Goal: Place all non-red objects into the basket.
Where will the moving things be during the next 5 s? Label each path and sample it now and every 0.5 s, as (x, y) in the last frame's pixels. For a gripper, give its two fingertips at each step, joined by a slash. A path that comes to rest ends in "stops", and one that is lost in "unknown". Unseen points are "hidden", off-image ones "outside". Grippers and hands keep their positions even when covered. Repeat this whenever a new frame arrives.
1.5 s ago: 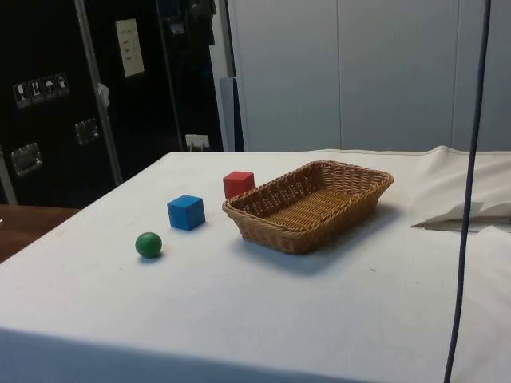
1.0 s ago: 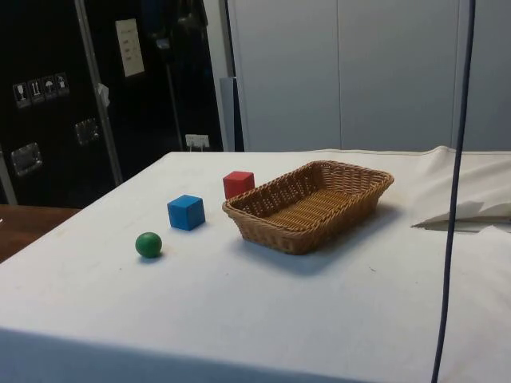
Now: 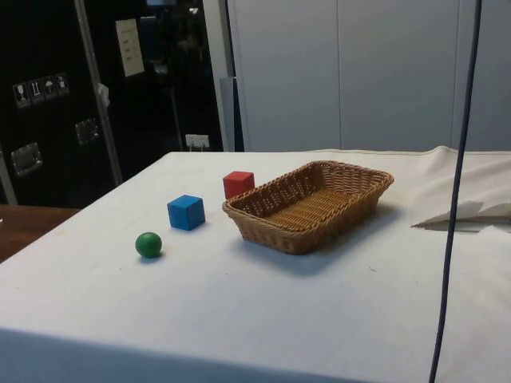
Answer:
robot gripper: (164, 86)/(190, 77) (165, 107)/(191, 97) (165, 127)/(193, 117) (165, 148)/(194, 136) (168, 170)/(194, 156) (168, 191)/(193, 175) (170, 199)/(195, 182) (173, 204)/(198, 187) (172, 212)/(197, 194) (171, 217)/(194, 198) (174, 214)/(192, 198)

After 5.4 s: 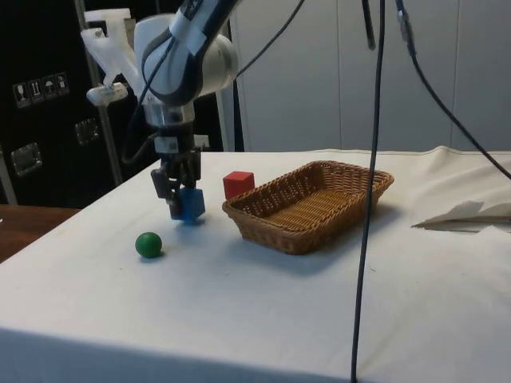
blue cube: (187, 205) (187, 185) (187, 165) (192, 150) (206, 141) (227, 131) (253, 126) (279, 124) (300, 128) (316, 138) (319, 159)
robot gripper: (176, 211)/(191, 197) (176, 191)/(191, 179) (176, 171)/(191, 160) (180, 156)/(196, 146) (195, 146)/(209, 137) (218, 135)/(230, 128) (244, 131)/(254, 123) (270, 130)/(279, 122) (292, 134)/(300, 126) (309, 143)/(316, 134) (313, 164)/(319, 154)

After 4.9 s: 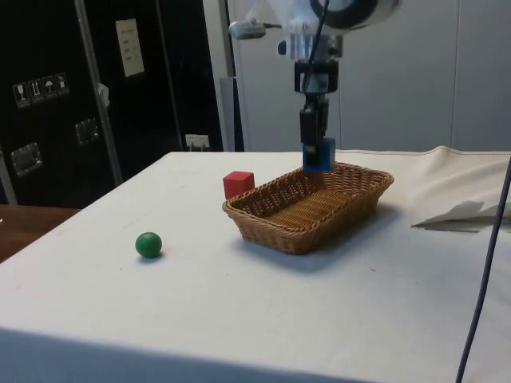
blue cube: (319, 155) (323, 173) (324, 187) (323, 191) stops
robot gripper: (312, 160)/(319, 150) (317, 179)/(323, 168) (319, 193)/(325, 180) (317, 194)/(324, 179) (313, 180)/(321, 163) (305, 152)/(313, 140) (282, 136)/(290, 124) (259, 130)/(269, 118) (240, 122)/(252, 110) (228, 122)/(240, 112) (200, 136)/(213, 122)

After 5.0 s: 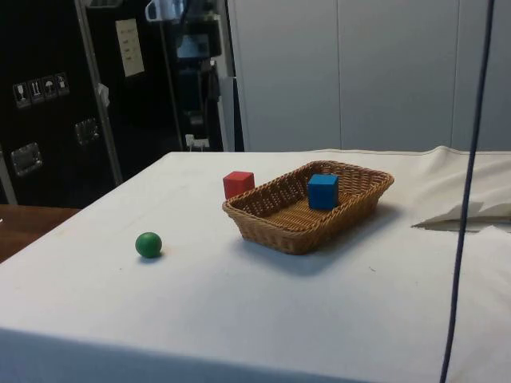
green ball: (148, 245) (148, 245) (148, 245) (148, 245) (148, 245) (148, 245) (149, 244) (150, 243) (150, 243) (149, 221) (147, 200)
robot gripper: (200, 136)/(213, 122) (169, 150)/(186, 136) (148, 170)/(164, 154) (137, 188)/(155, 170) (126, 215)/(145, 195) (132, 232)/(150, 211) (137, 239)/(152, 219) (142, 245)/(153, 228) (147, 251)/(155, 237) (145, 231)/(153, 217) (144, 210)/(152, 196)

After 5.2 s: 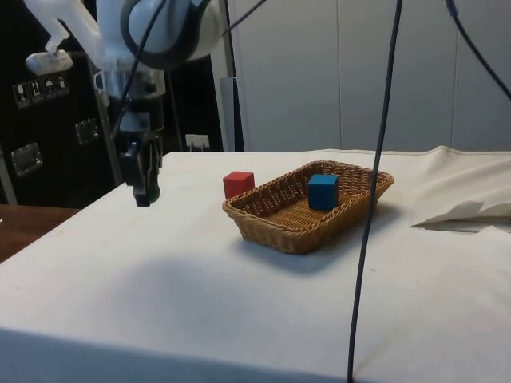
green ball: (147, 191) (159, 168) (181, 161) (204, 157) (225, 152) (243, 153) (260, 159) (271, 176) (284, 196) (290, 210) (290, 217)
robot gripper: (143, 202)/(151, 188) (156, 178)/(162, 166) (179, 171)/(184, 159) (202, 165)/(206, 154) (224, 161)/(227, 149) (244, 162)/(244, 150) (262, 168)/(259, 156) (275, 184)/(271, 172) (288, 206)/(283, 192) (293, 220)/(288, 206) (295, 223)/(287, 201)

